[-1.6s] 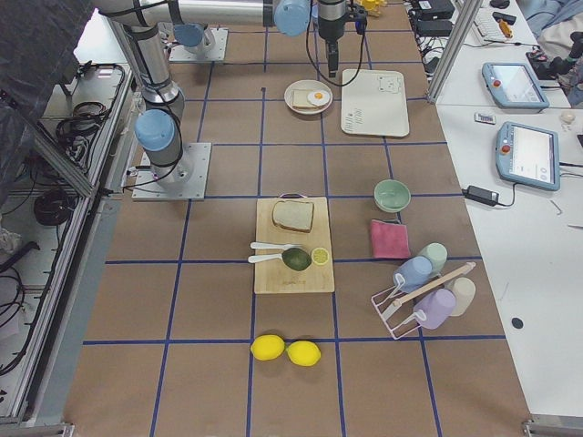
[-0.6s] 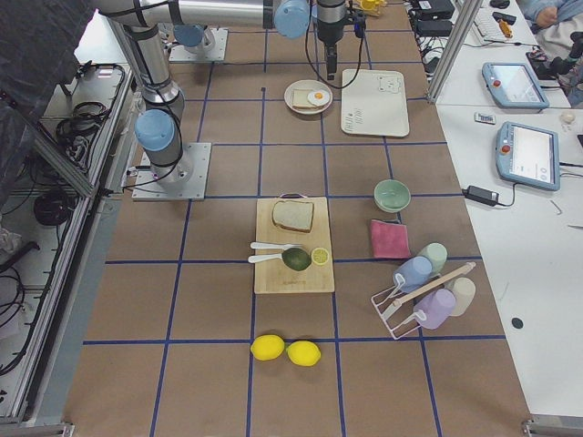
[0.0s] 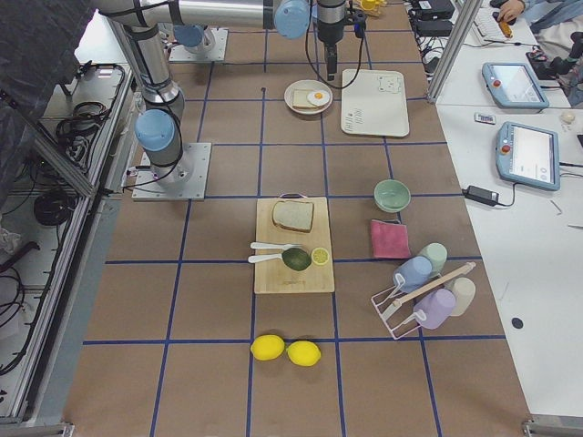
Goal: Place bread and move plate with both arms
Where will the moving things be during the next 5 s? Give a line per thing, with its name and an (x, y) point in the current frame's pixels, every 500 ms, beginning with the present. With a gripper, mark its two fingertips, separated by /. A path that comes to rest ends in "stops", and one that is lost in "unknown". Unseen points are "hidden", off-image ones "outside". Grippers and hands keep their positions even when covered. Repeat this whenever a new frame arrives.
bread slice with brown crust: (293, 215) (293, 215) (293, 215) (293, 215) (293, 215) (293, 215) (293, 215) (293, 215) (293, 217) (298, 201) (309, 164)
robot's right gripper: (329, 61)/(331, 80) (328, 62)/(330, 81) (328, 67)/(330, 85) (321, 115)/(322, 129) (314, 171)/(309, 186) (303, 193)/(299, 203) (295, 198)/(293, 204) (293, 202)/(291, 206) (290, 206)/(290, 206) (293, 200)/(293, 200) (304, 156)/(304, 157)

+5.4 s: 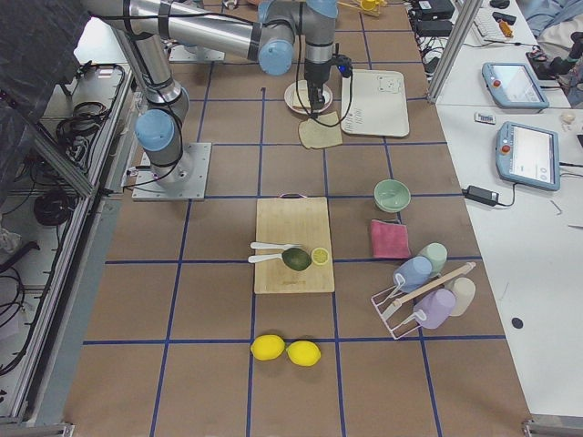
bread slice with brown crust: (320, 131) (318, 114) (317, 97) (315, 89) (313, 92) stops
robot's left gripper: outside outside outside outside outside outside outside outside (306, 0)/(307, 12) (315, 31)/(318, 41) (318, 55)/(319, 66)
robot's right gripper: (314, 117)/(314, 117) (318, 84)/(318, 84) (312, 76)/(312, 76) (308, 78)/(308, 78) (307, 80)/(307, 81) (306, 74)/(305, 80) (323, 59)/(324, 73) (340, 63)/(344, 79) (340, 60)/(344, 77) (331, 49)/(335, 67) (331, 51)/(335, 68)

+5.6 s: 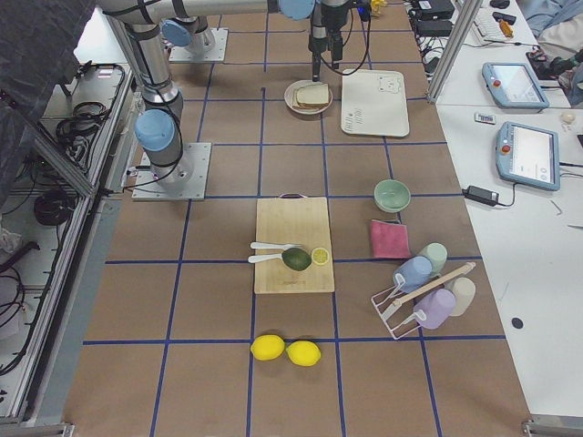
bread slice with brown crust: (312, 94) (312, 94) (316, 92) (321, 90) (328, 85) (341, 76) (362, 80) (370, 90) (373, 93) stops
round cream plate: (308, 96) (308, 96) (311, 94) (315, 91) (321, 85) (332, 77) (352, 80) (364, 90) (367, 94) (368, 97) (369, 99)
pale bread slice: (307, 98) (307, 98) (310, 97) (314, 94) (321, 89) (332, 80) (353, 84) (363, 93) (365, 96) stops
robot's left gripper: (315, 70)/(315, 80) (313, 78)/(313, 85) (313, 81)/(314, 86) (316, 80)/(316, 80) (321, 66)/(321, 67) (334, 59)/(334, 59) (357, 65)/(357, 66) (370, 76)/(369, 76) (372, 78)/(372, 80) (370, 58)/(372, 64) (359, 19)/(363, 25)

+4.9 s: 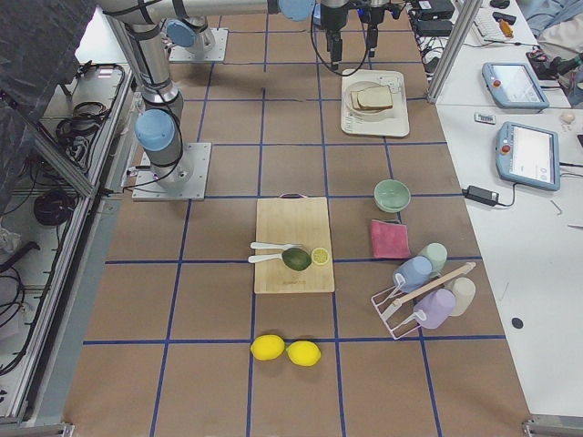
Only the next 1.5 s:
robot's left gripper: (364, 33)/(368, 39) outside/(349, 0) outside outside

